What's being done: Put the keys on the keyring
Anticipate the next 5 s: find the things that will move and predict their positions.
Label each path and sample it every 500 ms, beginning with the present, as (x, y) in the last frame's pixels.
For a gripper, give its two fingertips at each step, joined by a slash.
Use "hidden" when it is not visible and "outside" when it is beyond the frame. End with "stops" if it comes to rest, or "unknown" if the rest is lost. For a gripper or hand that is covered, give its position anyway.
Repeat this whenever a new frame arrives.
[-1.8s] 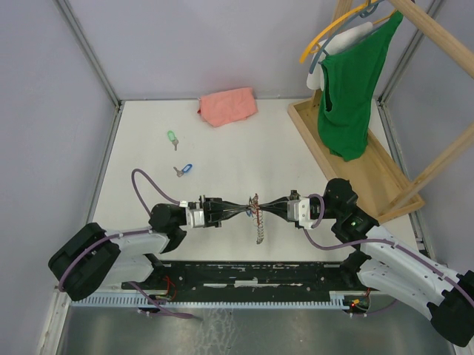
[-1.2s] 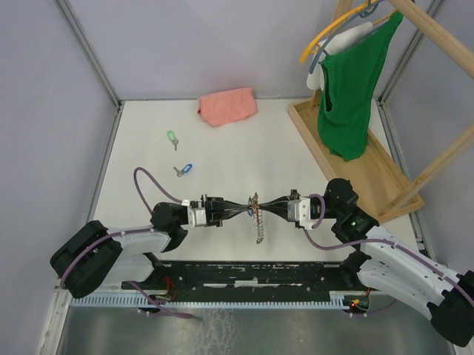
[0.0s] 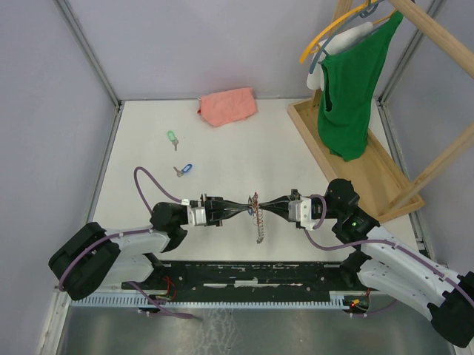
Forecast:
key with blue tag: (250, 210) (251, 209) (253, 209) (251, 210) (251, 211) (239, 203) (230, 214) stops
red and metal keyring holder: (258, 216) (258, 215) (258, 215) (258, 214) (258, 212) (264, 207) (266, 217) (261, 212) (256, 206) (251, 210) (252, 214)
robot's left gripper: (252, 206)/(252, 206) (253, 205)/(253, 205) (254, 204)/(254, 204) (253, 204)/(253, 204) (252, 207)/(252, 207) (239, 196)/(239, 196) (231, 204)/(231, 204) (231, 185)/(238, 190) (238, 189)/(241, 198) (246, 199)/(247, 205) (249, 200)/(250, 204)
robot's right gripper: (259, 205)/(259, 205) (259, 205)/(259, 205) (259, 204)/(259, 204) (259, 203)/(259, 203) (259, 199)/(259, 199) (267, 195)/(267, 195) (270, 197)/(270, 197) (263, 195)/(263, 195) (256, 197)/(256, 197) (254, 201)/(254, 201) (253, 202)/(253, 202)

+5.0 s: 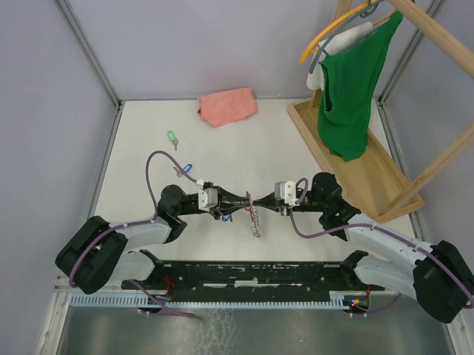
red and metal keyring holder: (253, 214) (252, 215) (252, 216) (252, 215) (252, 213) (252, 216) (254, 216) (257, 215) (262, 211) (268, 206) (271, 203)
robot's left gripper: (249, 200)/(250, 204) (250, 202)/(250, 202) (250, 199)/(250, 199) (249, 203)/(249, 203) (250, 201)/(250, 201) (250, 203)/(250, 203) (250, 204)/(250, 204) (246, 192)/(247, 197) (231, 195)/(236, 198) (231, 202)/(236, 204) (231, 206)/(236, 210)
robot's right gripper: (253, 202)/(253, 202) (253, 203)/(253, 203) (258, 204)/(258, 197) (253, 203)/(253, 197) (251, 202)/(251, 198) (251, 204)/(251, 202) (251, 205)/(251, 205) (255, 204)/(255, 204) (261, 201)/(261, 201) (270, 194)/(270, 194) (272, 191)/(272, 191)

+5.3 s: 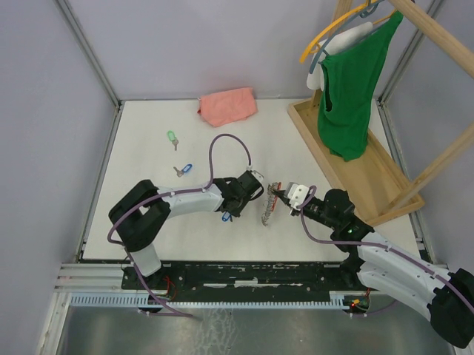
key with blue tag: (227, 216) (224, 216) (223, 216) (223, 216) (223, 216) (223, 216) (223, 217) (224, 213) (229, 199) (236, 192) (245, 204)
red and metal keyring holder: (271, 203) (271, 203) (271, 203) (271, 204) (270, 205) (270, 205) (270, 206) (269, 207) (266, 209) stops
robot's left gripper: (230, 206)/(235, 209) (230, 207)/(230, 207) (226, 205)/(226, 206) (226, 204)/(227, 205) (225, 205)/(227, 206) (225, 207)/(226, 207) (225, 208)/(225, 208) (223, 203)/(223, 203) (227, 184)/(227, 184) (236, 189)/(236, 189) (246, 203)/(246, 203)
robot's right gripper: (272, 191)/(272, 191) (273, 191)/(273, 191) (272, 192)/(272, 192) (272, 193)/(272, 193) (272, 193)/(272, 193) (272, 193)/(272, 193) (272, 194)/(272, 194) (271, 195)/(271, 195) (269, 192)/(269, 192) (264, 202)/(264, 202) (264, 202)/(264, 202)

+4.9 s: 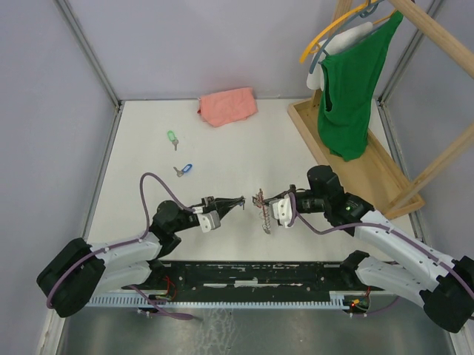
key with blue tag: (242, 202) (252, 209) (256, 210) stops
robot's left gripper: (243, 199)/(243, 199) (253, 209)/(253, 209) (256, 209)/(256, 209) (257, 208)/(257, 208) (258, 208)/(258, 208) stops

